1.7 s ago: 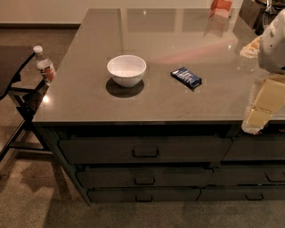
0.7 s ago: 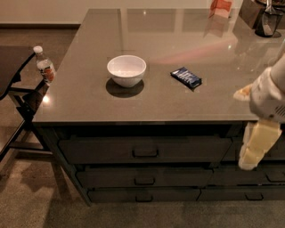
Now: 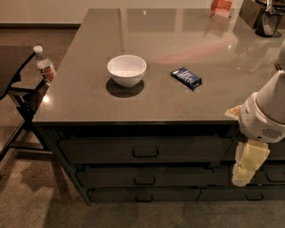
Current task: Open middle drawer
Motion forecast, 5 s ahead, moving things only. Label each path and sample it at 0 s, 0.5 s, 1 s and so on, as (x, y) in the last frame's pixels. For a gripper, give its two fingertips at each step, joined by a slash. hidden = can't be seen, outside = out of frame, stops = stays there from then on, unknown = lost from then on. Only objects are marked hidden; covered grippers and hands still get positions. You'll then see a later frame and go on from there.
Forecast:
robot gripper: (226, 114)/(238, 184) (214, 125)/(225, 196) (202, 137)/(212, 208) (194, 146)/(202, 216) (191, 151)/(198, 219) (189, 156)/(192, 222) (185, 162)/(184, 223) (183, 164)/(179, 223) (182, 163)/(179, 220) (181, 162)/(179, 216) (180, 162)/(180, 213)

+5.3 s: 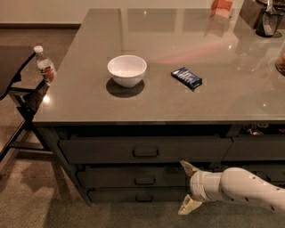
robot gripper: (181, 161)/(180, 213) (179, 163)/(183, 214) (179, 163)/(183, 212) (176, 163)/(180, 210) (173, 163)/(176, 207) (175, 164)/(175, 203) (175, 164)/(174, 199) (173, 165)/(171, 189) (174, 167)/(171, 184) (174, 169)/(171, 186) (173, 171)/(172, 187)

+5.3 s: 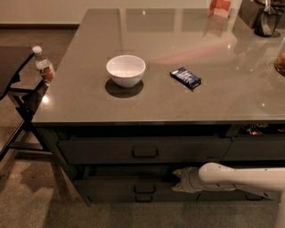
dark gray drawer: (144, 181) (144, 180) (144, 180) (144, 181) (144, 183) (144, 186) (144, 187) (144, 188) (144, 186) (143, 188) (144, 191)
robot gripper: (173, 172)/(172, 188) (173, 172)/(172, 188) (174, 172)/(172, 187) (174, 173)/(172, 189) (174, 179)/(173, 195) (175, 183)/(174, 200) (175, 185)/(175, 202) (175, 186)/(175, 203) (175, 181)/(175, 202) (176, 186)/(176, 203) (178, 192)/(177, 209)

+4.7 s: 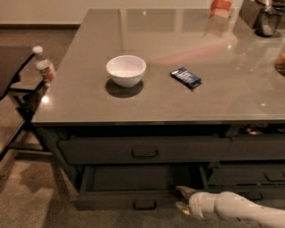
dark gray drawer: (143, 188) (144, 191) (143, 192) (144, 193) (144, 193) (144, 193) (144, 194) (144, 196) (144, 198) (144, 200) (144, 202)
robot gripper: (177, 187)/(176, 204) (178, 193)/(177, 210) (179, 195)/(178, 213) (179, 197)/(179, 215) (179, 198)/(179, 216) (179, 197)/(179, 215) (180, 198)/(179, 216) (180, 203)/(180, 221) (181, 207)/(182, 225) (182, 211)/(183, 226) (182, 215)/(183, 226)

